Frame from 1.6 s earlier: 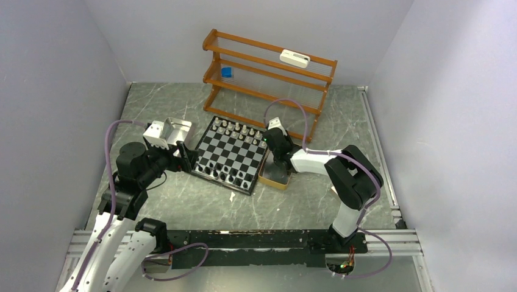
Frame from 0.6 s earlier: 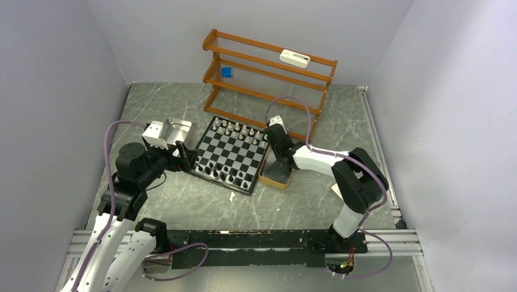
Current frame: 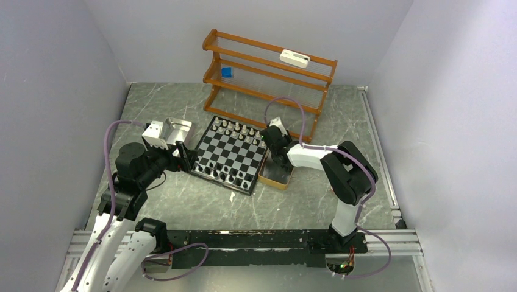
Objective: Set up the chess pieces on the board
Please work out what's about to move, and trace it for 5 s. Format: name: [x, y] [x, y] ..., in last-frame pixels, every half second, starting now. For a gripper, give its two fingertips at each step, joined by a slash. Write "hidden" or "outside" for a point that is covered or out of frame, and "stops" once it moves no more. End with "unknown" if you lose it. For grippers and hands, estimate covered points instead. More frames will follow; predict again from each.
robot's left gripper: [177, 146]/[198, 151] [177, 146]/[198, 151] [177, 146]/[198, 151] [177, 146]/[198, 151] [187, 149]/[204, 151] stops
robot's right gripper: [288, 150]/[293, 148] [289, 149]/[293, 147] [285, 152]/[287, 151] [281, 158]/[284, 157] [281, 155]/[284, 154] [275, 150]/[279, 149] [277, 147]/[280, 146] [276, 150]/[278, 148] [274, 151]/[275, 148] [274, 150]/[274, 149] [275, 144]/[276, 142]

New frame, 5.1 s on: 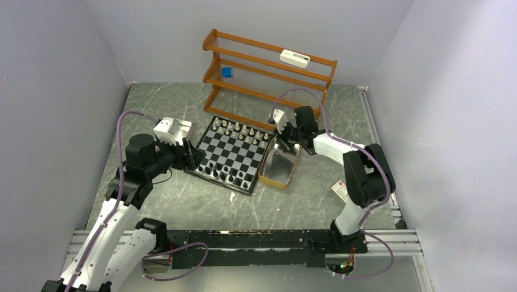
black chess piece: hidden hidden hidden hidden hidden hidden hidden hidden [256, 150] [247, 153] [234, 158]
robot's left gripper: [188, 149]/[205, 153] [188, 149]/[205, 153] [187, 148]/[205, 153] [187, 148]/[204, 153] [187, 148]/[204, 153] [187, 148]/[204, 153] [187, 148]/[204, 153] [193, 152]/[208, 154] [210, 147]/[221, 147] [224, 145]/[229, 144] [228, 153]/[231, 151]
robot's right gripper: [276, 142]/[277, 140] [282, 136]/[286, 135] [275, 148]/[282, 149] [280, 147]/[286, 149] [282, 147]/[287, 149] [283, 148]/[287, 149] [283, 148]/[286, 149] [285, 153]/[289, 153] [271, 145]/[274, 145] [243, 155]/[246, 153] [235, 159]/[238, 157]

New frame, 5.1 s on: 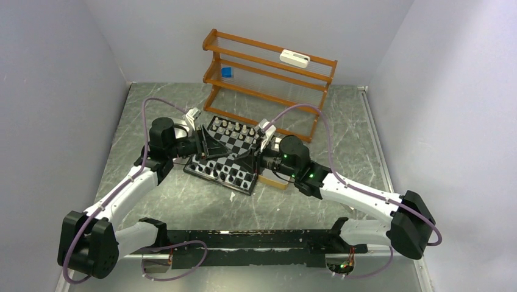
black chess piece: [233, 159] [229, 160] [227, 161] [226, 148] hidden hidden hidden hidden hidden hidden hidden
robot's left gripper: [229, 154]/[231, 152] [230, 158]/[232, 156] [230, 160]/[231, 160] [229, 152]/[230, 152] [209, 132]/[209, 133] [202, 148]/[203, 148] [203, 154]/[203, 154] stops
robot's right gripper: [234, 160]/[237, 158] [231, 163]/[233, 161] [230, 163]/[233, 160] [228, 165]/[237, 155] [236, 164]/[253, 148] [244, 167]/[262, 152] [248, 166]/[266, 151] stops

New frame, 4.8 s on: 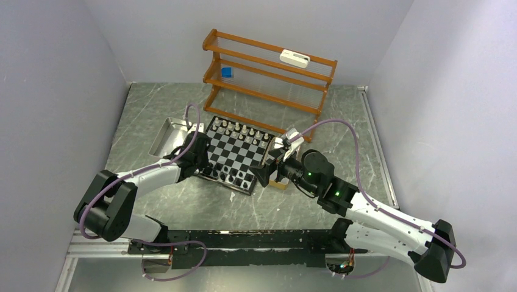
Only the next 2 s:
robot's left gripper: [203, 158]/[205, 158] [202, 158]/[206, 158] [202, 148]/[209, 147] [195, 125]/[217, 130] [198, 152]/[216, 160]
robot's right gripper: [250, 166]/[268, 151] [250, 166]/[268, 152] [251, 165]/[271, 154] [258, 150]/[282, 150] [271, 152]/[294, 152]

